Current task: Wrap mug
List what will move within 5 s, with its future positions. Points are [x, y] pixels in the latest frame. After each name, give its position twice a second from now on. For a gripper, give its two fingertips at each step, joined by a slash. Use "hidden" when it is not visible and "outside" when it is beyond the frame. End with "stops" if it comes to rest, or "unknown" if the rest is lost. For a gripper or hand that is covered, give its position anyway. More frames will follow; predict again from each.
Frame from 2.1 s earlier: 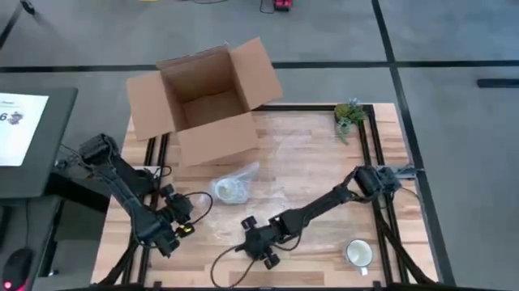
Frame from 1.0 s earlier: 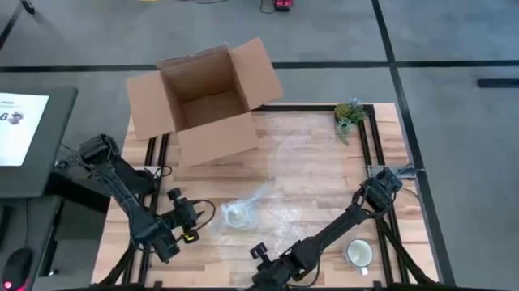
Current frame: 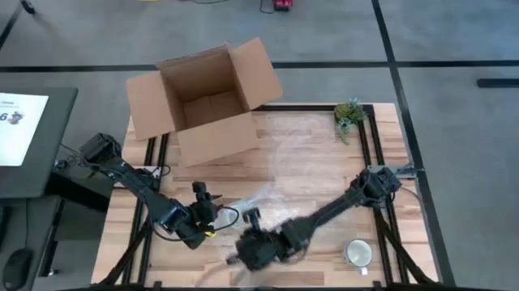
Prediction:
left gripper: [224, 205]/[222, 195] [220, 202]/[218, 192] [216, 200]/[214, 190] [211, 197]/[208, 188] [207, 195]/[204, 186] [206, 195]/[204, 185] [208, 196]/[205, 187] stops
right gripper: [247, 238]/[252, 247] [240, 226]/[245, 236] [234, 214]/[238, 225] [229, 204]/[232, 217] [230, 205]/[233, 217] [232, 208]/[236, 219] [237, 215]/[241, 225] [234, 210]/[238, 220] [230, 210]/[233, 219] [229, 211]/[231, 219] [241, 217]/[245, 227]

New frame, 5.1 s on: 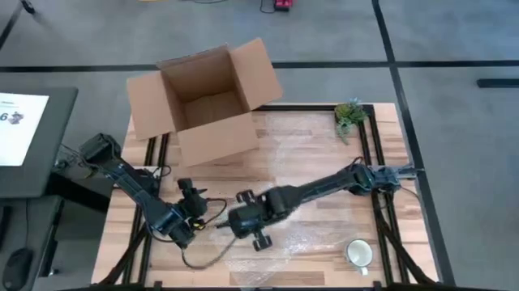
clear bubble wrap sheet: [252, 232] [252, 230] [251, 227] [250, 223] [247, 220] [244, 217] [246, 214] stops
left gripper: [209, 199]/[208, 189] [209, 199]/[207, 190] [213, 202]/[211, 192] [218, 204]/[216, 194] [223, 206]/[222, 195] [225, 211]/[223, 200] [225, 231]/[224, 220] [233, 224]/[232, 214] [235, 219]/[235, 212] [236, 216]/[235, 213] [234, 213]/[234, 211]
right gripper: [244, 219]/[249, 229] [276, 254]/[282, 263] [268, 247]/[272, 255] [259, 240]/[262, 246] [251, 232]/[252, 235] [242, 219]/[243, 222] [242, 215]/[243, 218] [242, 213]/[242, 216] [242, 212]/[242, 215] [242, 209]/[242, 213] [246, 205]/[247, 209]

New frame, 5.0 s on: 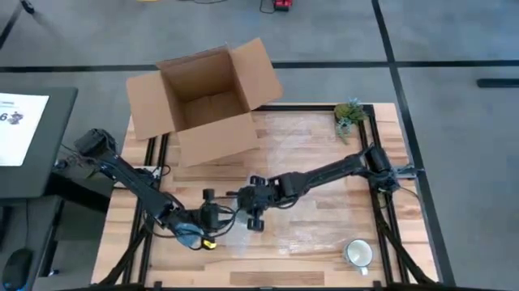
right gripper: [246, 205]/[247, 209] [245, 205]/[246, 209] [244, 201]/[245, 209] [249, 206]/[251, 216] [271, 228]/[277, 238] [277, 234]/[284, 243] [283, 240]/[291, 249] [272, 238]/[279, 247] [255, 220]/[258, 228] [249, 209]/[251, 215] [248, 202]/[248, 208]

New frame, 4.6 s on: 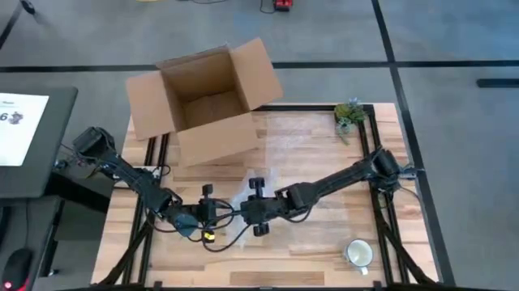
left gripper: [233, 213]/[232, 206] [235, 217]/[235, 214] [238, 236]/[240, 229] [241, 261]/[244, 254] [241, 244]/[240, 240] [232, 225]/[229, 222] [222, 220]/[219, 217] [218, 217]/[215, 214] [218, 231]/[216, 228] [219, 257]/[218, 254] [233, 234]/[231, 232]
right gripper: [249, 207]/[250, 213] [247, 201]/[247, 207] [244, 201]/[244, 205] [243, 200]/[243, 203] [243, 199]/[243, 202] [243, 199]/[243, 203] [241, 197]/[241, 200] [240, 195]/[240, 198] [239, 194]/[239, 197] stops

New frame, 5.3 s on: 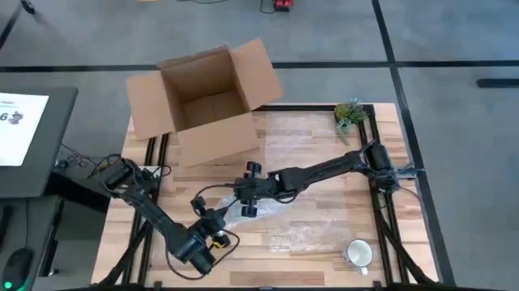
left gripper: [229, 209]/[226, 207] [226, 209]/[224, 207] [227, 211]/[225, 209] [217, 211]/[214, 209] [206, 212]/[204, 209] [210, 214]/[208, 211] [215, 218]/[213, 216] [218, 222]/[216, 219] [221, 225]/[218, 222] [227, 219]/[225, 216] [230, 212]/[228, 210]
right gripper: [237, 193]/[237, 196] [240, 200]/[242, 207] [238, 200]/[239, 209] [238, 200]/[240, 209] [238, 200]/[240, 209] [236, 201]/[237, 210] [235, 202]/[236, 211] [234, 202]/[235, 211] [233, 202]/[234, 210] [234, 200]/[235, 208] [236, 197]/[237, 206]

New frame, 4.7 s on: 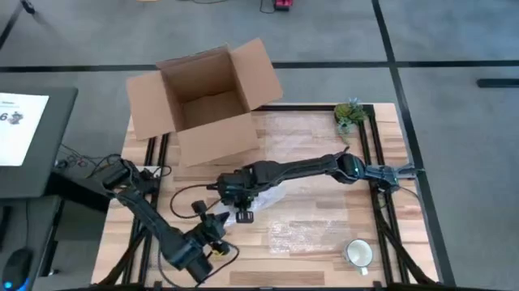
left gripper: [230, 213]/[228, 211] [230, 213]/[228, 211] [228, 219]/[226, 217] [227, 224]/[225, 221] [227, 224]/[225, 222] [226, 225]/[225, 223] [226, 225]/[224, 223] [225, 226]/[224, 224] [218, 235]/[217, 233] stops

